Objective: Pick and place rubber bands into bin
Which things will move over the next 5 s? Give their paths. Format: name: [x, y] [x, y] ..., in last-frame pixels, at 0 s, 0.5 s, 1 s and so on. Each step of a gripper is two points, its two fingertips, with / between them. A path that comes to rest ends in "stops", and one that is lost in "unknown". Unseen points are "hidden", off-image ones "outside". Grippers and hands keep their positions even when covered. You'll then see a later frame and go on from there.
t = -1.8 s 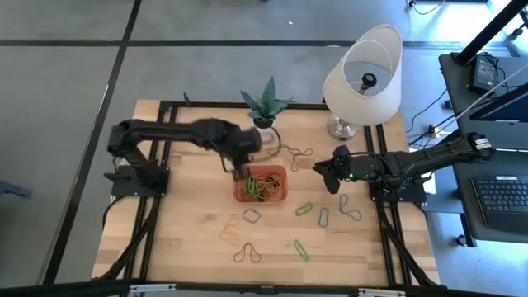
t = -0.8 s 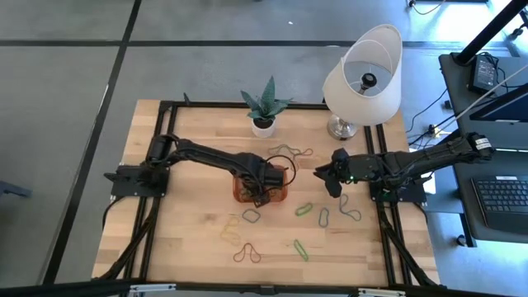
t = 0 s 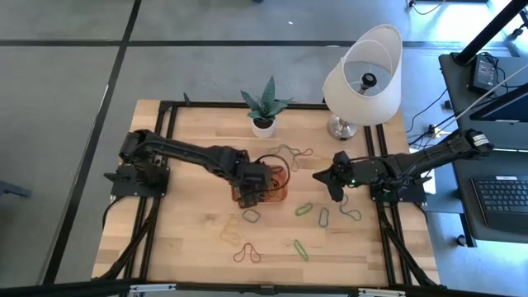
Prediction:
robot's left gripper: [250, 182]/[251, 183] [223, 186]/[223, 186] [212, 187]/[212, 187] [211, 187]/[211, 187] [212, 186]/[212, 186] [213, 186]/[213, 186] [214, 185]/[214, 185] [213, 186]/[213, 186] [213, 187]/[213, 187] stops
robot's right gripper: [312, 177]/[313, 176] [323, 180]/[323, 180] [345, 195]/[347, 194] [345, 200]/[352, 199] [345, 200]/[346, 199] [340, 195]/[340, 195] [311, 174]/[311, 174] [267, 172]/[267, 172] [264, 185]/[265, 184] [260, 185]/[266, 178] [274, 187]/[279, 179]

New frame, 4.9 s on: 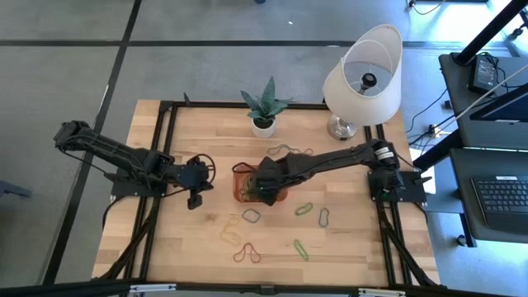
yellow rubber band: [230, 232] [230, 232] [230, 232] hidden hidden hidden hidden hidden [267, 186] stops
robot's left gripper: [213, 188]/[213, 188] [217, 198]/[217, 198] [231, 220]/[232, 220] [231, 223]/[232, 226] [230, 228]/[231, 228] [232, 219]/[232, 219] [243, 187]/[243, 187] [256, 163]/[256, 163] [262, 175]/[262, 176] [260, 175]/[259, 181] [253, 163]/[253, 169]
robot's right gripper: [272, 184]/[277, 177] [305, 191]/[308, 186] [325, 192]/[327, 188] [328, 195]/[330, 191] [328, 196]/[330, 192] [328, 196]/[329, 192] [326, 196]/[327, 192] [324, 189]/[325, 186] [323, 189]/[325, 186] [323, 189]/[325, 185] [316, 175]/[318, 172]

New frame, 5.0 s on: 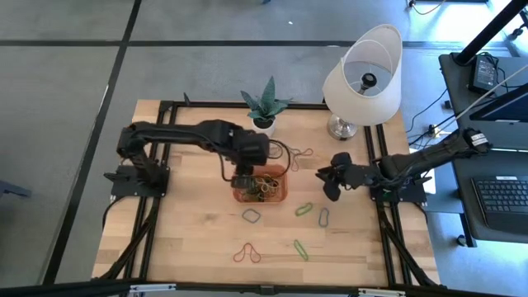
robot's left gripper: [253, 163]/[253, 169] [237, 160]/[237, 165] [226, 156]/[226, 160] [225, 155]/[225, 159] [224, 155]/[225, 159] [225, 155]/[225, 159] [231, 152]/[232, 155] [232, 156]/[232, 159] [232, 157]/[232, 160] [230, 164]/[230, 167] [230, 168]/[230, 172]
robot's right gripper: [316, 175]/[318, 172] [321, 168]/[330, 162] [319, 179]/[333, 175] [304, 164]/[315, 160] [290, 167]/[300, 161] [294, 166]/[296, 164] [297, 156]/[297, 156] [288, 164]/[288, 164] [267, 174]/[267, 174] [258, 180]/[258, 180] [257, 179]/[260, 175]

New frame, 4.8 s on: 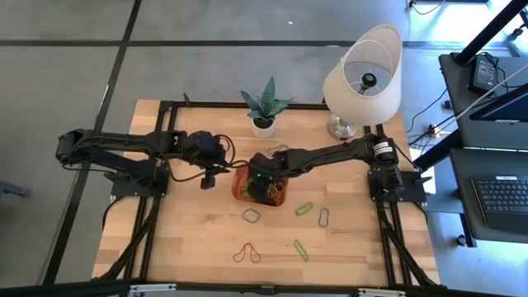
yellow rubber band: [271, 187] [271, 187] [271, 187] [271, 187] [271, 187] [267, 192] [264, 196] [264, 196] [264, 196] hidden hidden
robot's left gripper: [230, 168]/[230, 171] [230, 168]/[229, 172] [229, 177]/[229, 181] [240, 201]/[240, 205] [248, 219]/[248, 223] [248, 219]/[248, 222] [252, 226]/[252, 226] [252, 213]/[252, 213] [257, 188]/[257, 188] [259, 192]/[259, 192] [258, 184]/[258, 184]
robot's right gripper: [258, 179]/[259, 177] [257, 178]/[262, 173] [289, 179]/[290, 176] [322, 194]/[323, 192] [328, 203]/[329, 200] [330, 209]/[331, 207] stops

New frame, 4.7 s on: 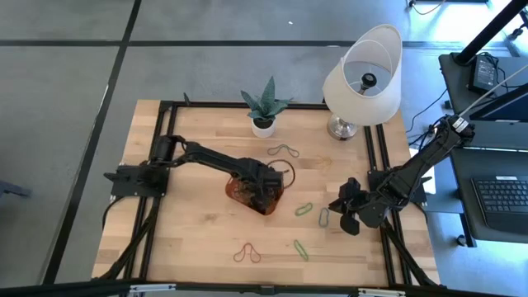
robot's left gripper: [258, 189]/[258, 189] [258, 182]/[258, 182] [257, 180]/[259, 180] [258, 179]/[261, 179] [252, 178]/[260, 181] [249, 165]/[255, 168] [235, 159]/[235, 159] [227, 151]/[227, 151] [218, 143]/[218, 144] stops
robot's right gripper: [329, 209]/[329, 207] [329, 209]/[329, 206] [329, 209]/[329, 206] [329, 209]/[329, 206] [329, 209]/[329, 206] [322, 203]/[323, 201] [297, 183]/[298, 180] [290, 163]/[292, 161] [284, 153]/[293, 150] [288, 155]/[295, 153] [291, 157]/[292, 157]

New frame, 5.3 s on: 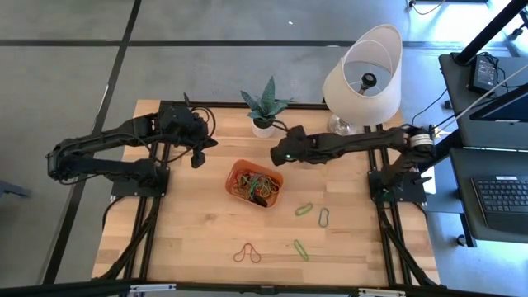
orange plastic bin: [254, 184] [254, 184] [254, 183] [254, 183] [258, 178] stops
gray-green rubber band: [258, 185] [258, 185] hidden hidden hidden hidden hidden hidden [264, 176] stops
yellow rubber band: [264, 187] [264, 187] hidden hidden hidden [270, 176] stops
robot's left gripper: [217, 144]/[217, 144] [217, 144]/[217, 144] [217, 144]/[217, 144] [217, 144]/[217, 145] [217, 144]/[217, 145] [217, 144]/[217, 145] [217, 144]/[217, 144] [217, 145]/[217, 145] [224, 161]/[224, 161] [251, 194]/[251, 194] [251, 228]/[251, 229]
robot's right gripper: [288, 147]/[288, 147] [262, 158]/[262, 158] [263, 187]/[263, 187] [274, 182]/[274, 182] [275, 164]/[275, 164] [271, 168]/[272, 167] [260, 171]/[263, 167] [279, 181]/[280, 179] [315, 187]/[315, 186] [328, 186]/[328, 185] [329, 188]/[330, 187]

